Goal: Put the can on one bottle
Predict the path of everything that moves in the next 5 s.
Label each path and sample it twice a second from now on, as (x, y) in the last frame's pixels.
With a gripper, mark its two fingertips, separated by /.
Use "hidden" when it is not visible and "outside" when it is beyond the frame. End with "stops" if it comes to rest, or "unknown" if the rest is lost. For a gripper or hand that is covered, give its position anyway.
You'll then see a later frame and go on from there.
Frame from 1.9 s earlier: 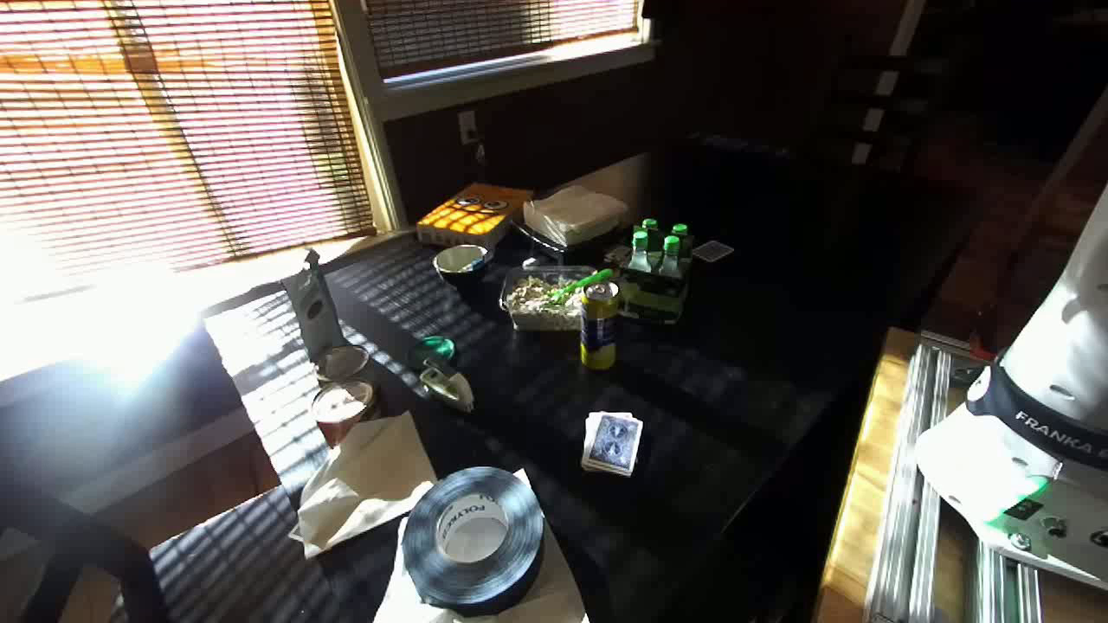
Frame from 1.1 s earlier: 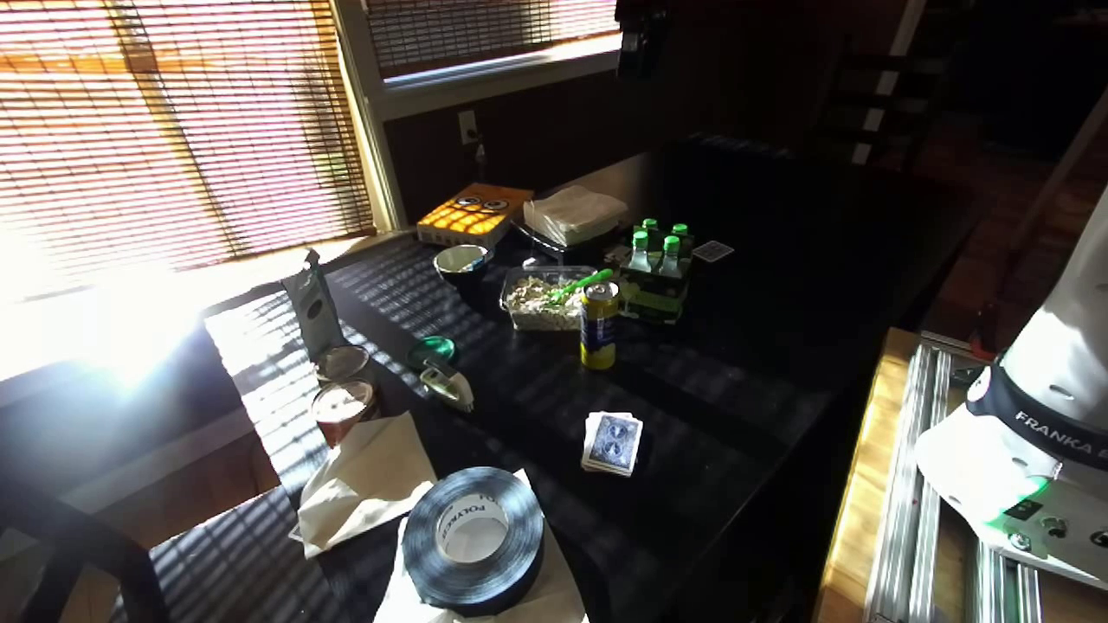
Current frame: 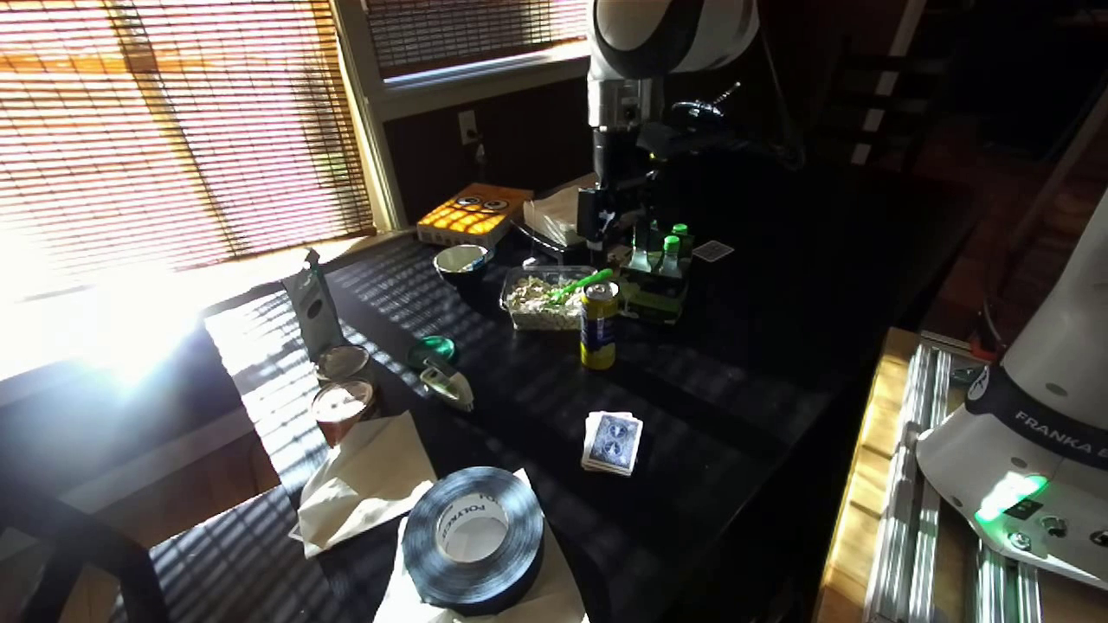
yellow and blue can: (599, 325) (599, 325) (599, 325) (599, 325) (599, 325) (599, 325) (599, 325) (602, 320) (606, 313) (609, 292) (609, 253)
gripper: (641, 246)/(602, 264) (621, 247)/(581, 264) (625, 271)/(586, 294) (621, 285)/(581, 309) (620, 289)/(579, 310) (615, 286)/(574, 304) (617, 285)/(577, 303) (613, 291)/(584, 304) (616, 292)/(589, 305) (623, 255)/(600, 266) (619, 223)/(595, 232)

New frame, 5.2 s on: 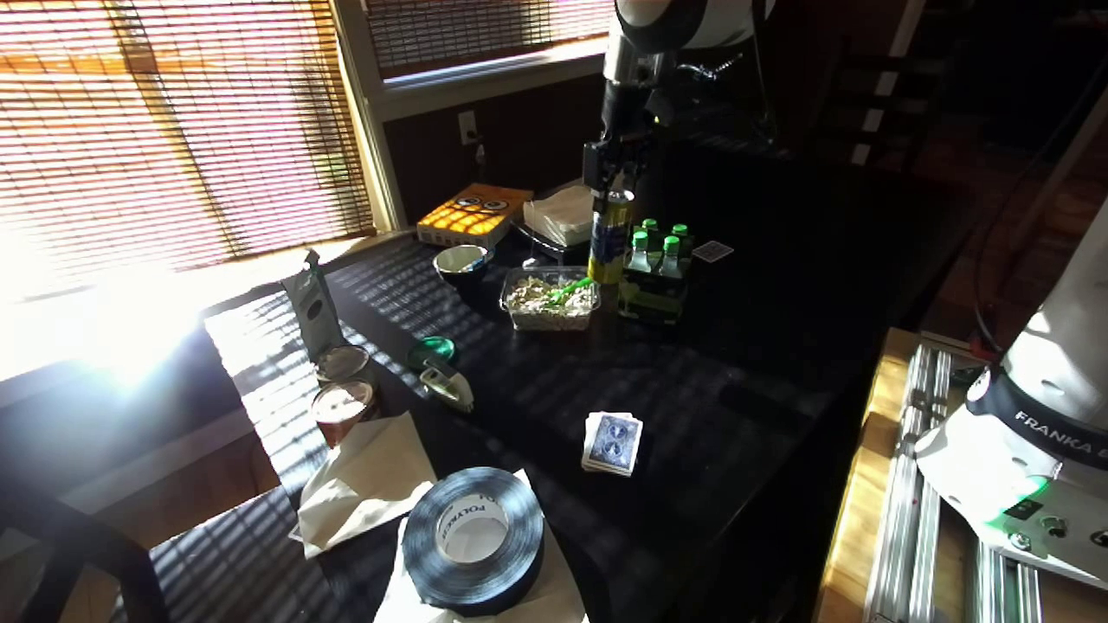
yellow and blue can: (609, 237) (614, 202) (634, 190) stops
gripper: (625, 200)/(601, 210) (629, 161)/(605, 170) (646, 152)/(622, 163) (655, 152)/(631, 163) stops

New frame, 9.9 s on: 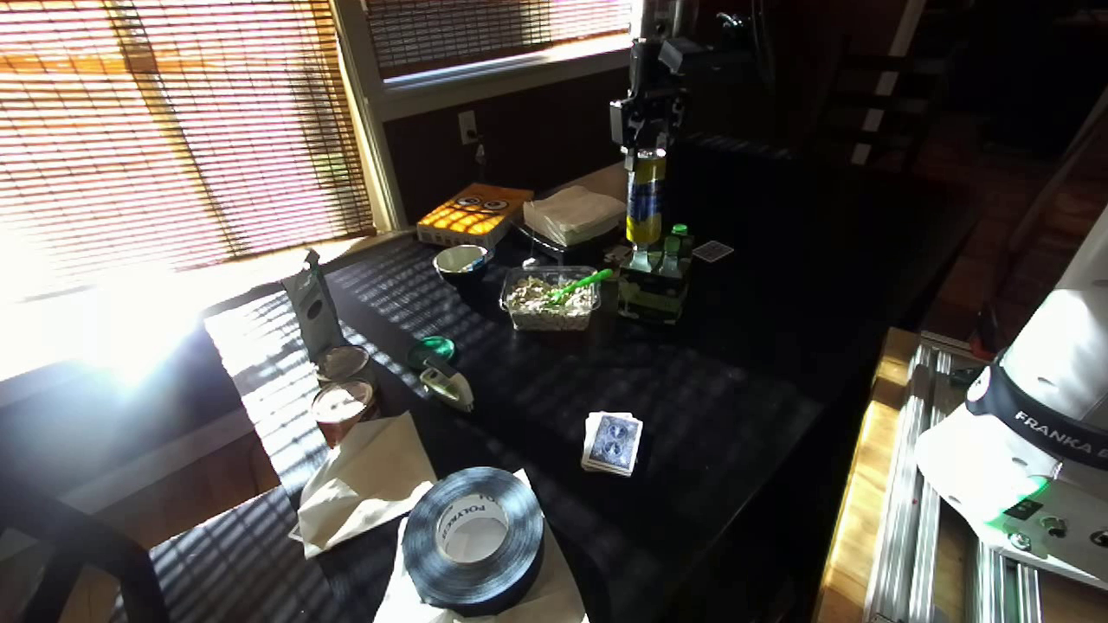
gripper: (660, 160)/(633, 168) (660, 160)/(633, 168) (661, 161)/(634, 169) (661, 161)/(634, 169) (662, 161)/(635, 169) (662, 161)/(635, 169) (663, 161)/(636, 170) (663, 161)/(636, 170) (671, 154)/(630, 167) (669, 142)/(627, 155) (661, 109)/(619, 120)

